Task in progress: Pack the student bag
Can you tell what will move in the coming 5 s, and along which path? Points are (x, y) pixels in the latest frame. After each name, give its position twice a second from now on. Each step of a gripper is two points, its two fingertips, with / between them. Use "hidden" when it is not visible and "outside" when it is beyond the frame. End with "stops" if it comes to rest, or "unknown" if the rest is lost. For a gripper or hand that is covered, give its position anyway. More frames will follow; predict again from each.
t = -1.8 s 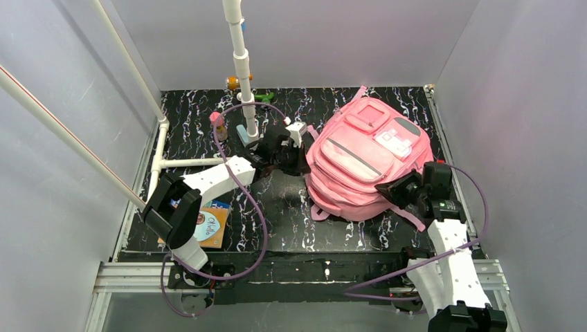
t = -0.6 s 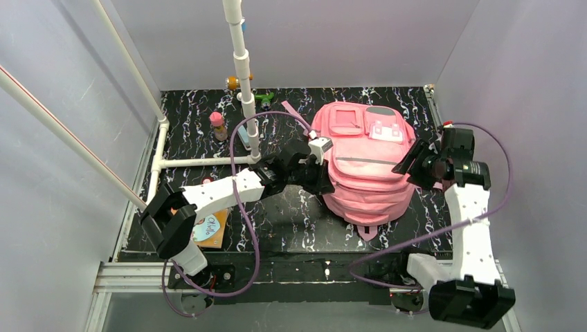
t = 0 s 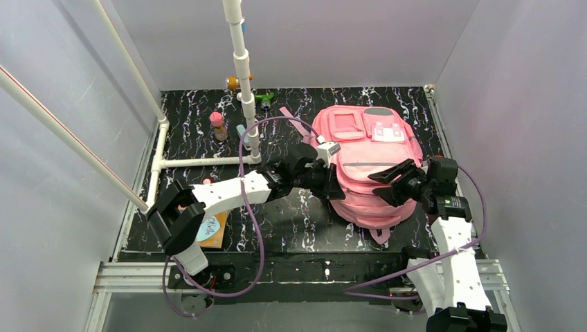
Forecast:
pink backpack: (368, 167) (368, 167) (368, 167) (368, 167) (367, 167) (350, 162) stops
robot's left gripper: (344, 196)/(345, 197) (346, 197)/(347, 198) (345, 197)/(347, 197) (322, 169)/(324, 169) (311, 157)/(318, 161) (262, 164)/(288, 178) (206, 213)/(237, 210) (196, 222)/(226, 212) (187, 193)/(214, 184) (198, 182)/(229, 178) (198, 181)/(230, 179)
robot's right gripper: (370, 176)/(374, 189) (367, 185)/(370, 198) (370, 190)/(370, 190) (371, 191)/(371, 191) (369, 190)/(369, 190) (335, 184)/(342, 189) (305, 183)/(317, 180) (272, 207)/(284, 205) (226, 223)/(237, 226) (220, 230)/(225, 232) (218, 230)/(219, 230)

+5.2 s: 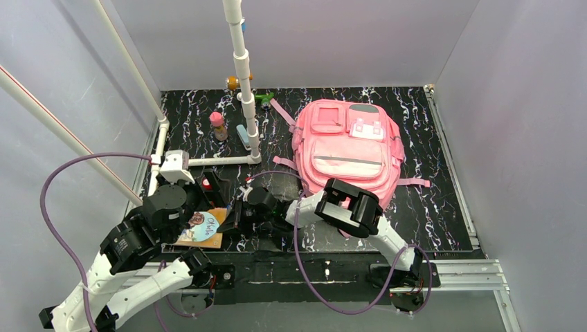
orange book with light blue circle: (194, 227) (212, 218) (281, 181) (363, 157) (424, 155) (425, 161) (409, 166) (390, 171) (375, 174) (363, 174) (353, 168)
robot's left gripper: (198, 181)/(230, 179) (201, 176)/(234, 175) (233, 170)/(263, 177) (291, 178)/(311, 198) (321, 160)/(333, 187) (334, 162)/(340, 178) (342, 151)/(344, 154) (340, 138)/(342, 141) (342, 136)/(344, 138) (342, 146)/(344, 148) (338, 148)/(340, 150)
robot's right gripper: (218, 230)/(218, 230) (234, 218)/(234, 218) (303, 183)/(303, 183) (384, 173)/(384, 173) (430, 180)/(430, 180) (432, 184)/(432, 184) (421, 192)/(421, 192) (384, 197)/(384, 198) (363, 201)/(363, 201) (358, 195)/(358, 195) (350, 183)/(350, 183)

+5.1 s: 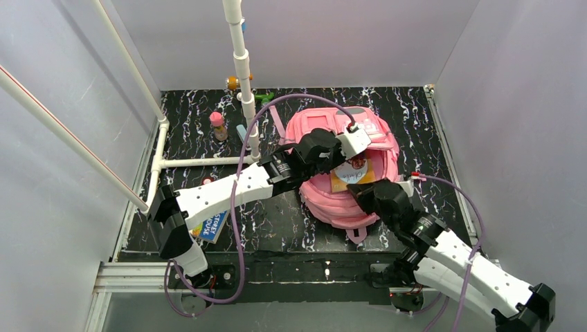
blue Treehouse book: (195, 216) (195, 216) (195, 216) (195, 216) (195, 216) (195, 215) (196, 214) (196, 213) (224, 213) (258, 213) (268, 206)
robot's left gripper: (339, 147)/(340, 149) (337, 150)/(339, 152) (327, 154)/(338, 171) (270, 143)/(292, 162) (214, 143)/(246, 161) (177, 130)/(217, 145) (185, 129)/(224, 147) (198, 131)/(235, 150) (229, 149)/(259, 168) (228, 192)/(254, 185) (253, 219)/(270, 201)
robot's right gripper: (350, 186)/(350, 186) (347, 162)/(350, 169) (379, 176)/(397, 192) (355, 146)/(380, 149) (242, 224)/(259, 203) (217, 244)/(225, 219) (207, 241)/(210, 221) (215, 225)/(215, 225) (260, 229)/(260, 229) (280, 222)/(280, 222) (280, 220)/(280, 220)

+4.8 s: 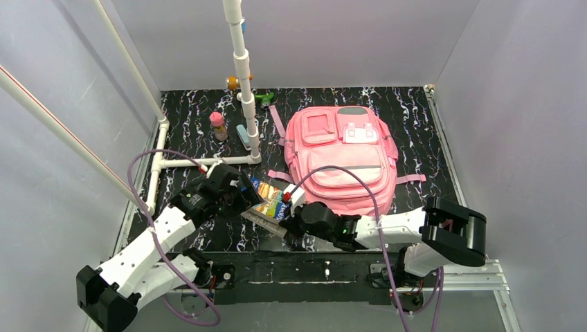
blue Treehouse book: (267, 205) (269, 206) (277, 186) (286, 160) (304, 156) (326, 162) (401, 165) (444, 175) (414, 192) (391, 197) (374, 188)
robot's left gripper: (239, 213)/(261, 199) (261, 218)/(273, 203) (264, 207)/(266, 205) (270, 176)/(272, 175) (290, 160)/(291, 159) (301, 160)/(302, 159) (283, 176)/(298, 174) (319, 178)/(333, 205) (339, 170)/(345, 184) (339, 165)/(340, 168) (339, 148)/(341, 150)
robot's right gripper: (280, 221)/(280, 221) (278, 221)/(278, 221) (267, 225)/(280, 212) (305, 167)/(324, 165) (310, 166)/(323, 167) (321, 164)/(325, 166) (352, 171)/(356, 172) (446, 175)/(452, 178) (456, 191)/(461, 193) (418, 204)/(423, 206) (366, 211)/(368, 213)

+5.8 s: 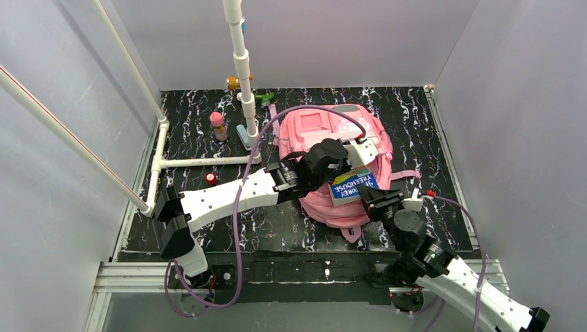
blue Treehouse book: (349, 175) (341, 165) hidden (349, 171) hidden hidden hidden hidden hidden hidden hidden
robot's left gripper: (339, 152)/(341, 154) (339, 160)/(341, 162) (337, 164)/(338, 166) (336, 171)/(337, 173) (337, 175)/(338, 177) (338, 175)/(340, 177) (339, 178)/(341, 180) (325, 179)/(339, 196) (261, 168)/(281, 179) (271, 162)/(284, 171) (281, 157)/(292, 169)
robot's right gripper: (359, 185)/(359, 189) (346, 167)/(347, 170) (362, 170)/(368, 180) (373, 180)/(389, 188) (355, 196)/(356, 196) (344, 176)/(345, 176) (367, 188)/(374, 191) (355, 154)/(367, 157) (330, 161)/(342, 163) stops

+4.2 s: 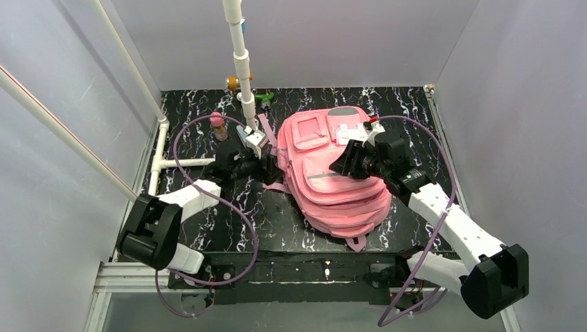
robot's left gripper: (272, 163)/(284, 172) (282, 157)/(292, 169) (290, 163)/(292, 165) (290, 168)/(292, 171) (294, 168)/(298, 173) (295, 173)/(295, 175) (309, 198)/(310, 199) (330, 218)/(331, 220) (332, 218)/(334, 219) (316, 200)/(325, 208) (292, 181)/(310, 189)
robot's right gripper: (331, 166)/(341, 167) (331, 166)/(341, 167) (329, 166)/(339, 167) (328, 166)/(337, 167) (327, 166)/(337, 167) (326, 166)/(335, 167) (322, 163)/(329, 165) (320, 161)/(327, 164) (342, 184)/(362, 186) (347, 207)/(364, 211) (327, 227)/(346, 225)

